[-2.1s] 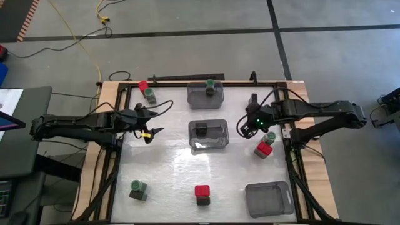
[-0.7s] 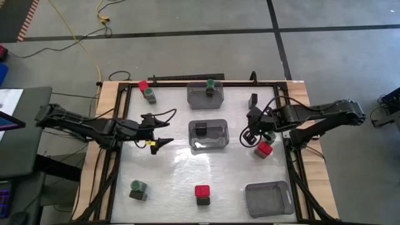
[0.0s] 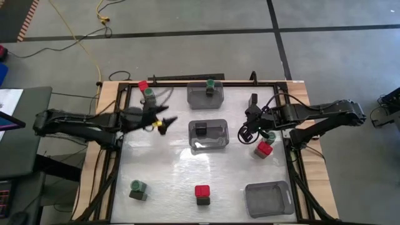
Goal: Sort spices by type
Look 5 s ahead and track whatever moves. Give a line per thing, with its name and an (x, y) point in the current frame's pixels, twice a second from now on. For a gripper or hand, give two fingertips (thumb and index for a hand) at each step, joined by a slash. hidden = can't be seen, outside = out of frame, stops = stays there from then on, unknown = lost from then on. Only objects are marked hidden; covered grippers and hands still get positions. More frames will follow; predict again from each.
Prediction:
green-capped spice bottle: (150, 96) (150, 96) (150, 96) (150, 96) (150, 99) (150, 105) (151, 111) (151, 111) (151, 111) (151, 111) (152, 101)
robot's left gripper: (169, 105)/(177, 115) (159, 77)/(169, 87) (156, 84)/(159, 97) (148, 85)/(151, 97) (149, 88)/(152, 100) (148, 90)/(151, 102) (143, 91)/(151, 100) (141, 104)/(154, 104) (145, 114)/(158, 111) (147, 117)/(158, 113) (154, 107)/(161, 105)
robot's right gripper: (243, 124)/(244, 124) (244, 118)/(244, 117) (244, 115)/(245, 115) (246, 116)/(246, 115) (246, 114)/(247, 114) (246, 114)/(247, 114) (246, 114)/(247, 114) (246, 114)/(247, 114) (246, 112)/(247, 111) (249, 106)/(249, 105) (250, 104)/(251, 103)

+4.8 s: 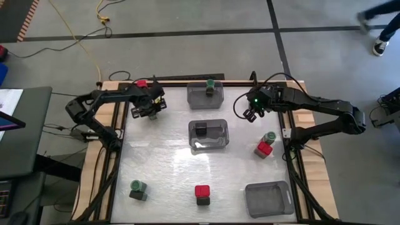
green-capped spice bottle: (151, 111) (153, 85) (160, 75) (171, 76) (178, 76) (180, 77) (183, 78) (184, 80) (185, 80) (189, 82) (204, 87)
robot's left gripper: (150, 114)/(156, 112) (154, 89)/(161, 89) (160, 72)/(167, 76) (174, 71)/(179, 78) (176, 72)/(181, 80) (176, 75)/(181, 82) (176, 75)/(181, 83) (178, 77)/(181, 85) (177, 77)/(181, 85) (175, 75)/(183, 87) (177, 80)/(181, 90)
robot's right gripper: (250, 104)/(251, 103) (248, 103)/(249, 102) (232, 91)/(233, 90) (224, 75)/(225, 74) (205, 74)/(209, 68) (186, 80)/(193, 70) (179, 80)/(187, 71) (175, 87)/(183, 78) (176, 84)/(181, 79) (184, 83)/(189, 78) (203, 90)/(207, 83)

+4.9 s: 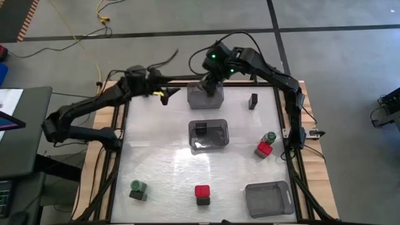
green-capped spice bottle: (204, 86) (202, 93) (202, 96) (200, 96) (199, 96) (199, 96) (201, 89) (202, 80) stops
robot's left gripper: (175, 79)/(180, 89) (188, 85)/(190, 95) (197, 90)/(198, 101) (202, 94)/(202, 105) (202, 97)/(202, 105) (202, 97)/(202, 104) (201, 92)/(202, 99) (205, 80)/(207, 87) (208, 77)/(209, 85) stops
robot's right gripper: (203, 86)/(208, 80) (202, 98)/(204, 90) (202, 99)/(204, 91) (199, 102)/(201, 93) (199, 103)/(200, 94) (199, 103)/(201, 94) (221, 93)/(226, 81) (229, 100)/(235, 89) (215, 97)/(220, 86) (205, 95)/(209, 82) (205, 98)/(207, 85)

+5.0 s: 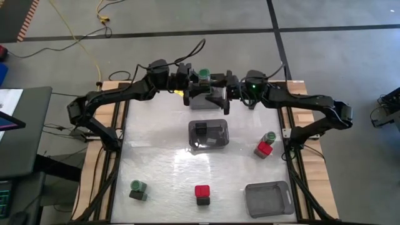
green-capped spice bottle: (204, 79) (205, 81) (206, 83) (209, 81) (208, 86) (206, 91) (204, 97) (204, 99) stops
robot's left gripper: (210, 80)/(210, 88) (211, 83)/(211, 92) (211, 82)/(212, 91) (206, 79)/(207, 88) (193, 63)/(195, 73) (196, 78)/(196, 88) (200, 90)/(199, 100) (201, 91)/(201, 101) (199, 93)/(199, 103) (202, 98)/(201, 108) (204, 100)/(204, 109)
robot's right gripper: (205, 98)/(207, 85) (205, 96)/(207, 86) (206, 96)/(207, 88) (210, 93)/(212, 85) (211, 98)/(213, 90) (208, 103)/(209, 96) (207, 107)/(208, 100) (208, 111)/(209, 103) stops

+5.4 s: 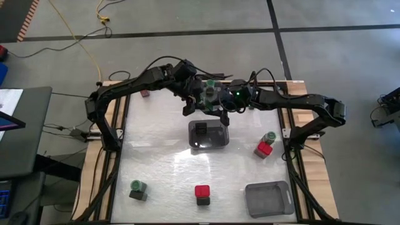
green-capped spice bottle: (203, 102) (203, 102) (201, 97) (198, 89) (196, 84) (198, 87) stops
human hand: outside outside outside outside (173, 221)/(166, 214) (178, 216)/(172, 207) (181, 212)/(176, 203) stops
robot's left gripper: (204, 101)/(203, 108) (204, 101)/(203, 108) (203, 99)/(203, 107) (198, 85)/(199, 92) (195, 81)/(196, 87) (196, 86)/(196, 92) (198, 84)/(197, 91) stops
robot's right gripper: (207, 113)/(208, 105) (207, 113)/(208, 105) (209, 114)/(210, 104) (220, 107)/(224, 98) stops

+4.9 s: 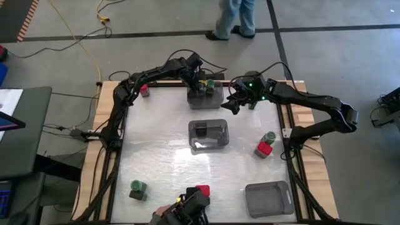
robot's left gripper: (199, 85)/(200, 93) (197, 83)/(198, 91) (198, 83)/(199, 91) (198, 78)/(199, 86) (193, 79)/(195, 87) (183, 83)/(187, 91) (165, 97)/(170, 105) (165, 108)/(168, 116) (163, 109)/(166, 118) (161, 114)/(164, 122) (162, 114)/(164, 123)
robot's right gripper: (220, 106)/(226, 99) (220, 106)/(226, 99) (220, 106)/(226, 99) (220, 106)/(226, 99) (220, 106)/(226, 99) (224, 108)/(230, 102) (224, 100)/(231, 94) (235, 85)/(246, 81) (249, 92)/(262, 90) (251, 100)/(262, 98) (250, 102)/(259, 101)

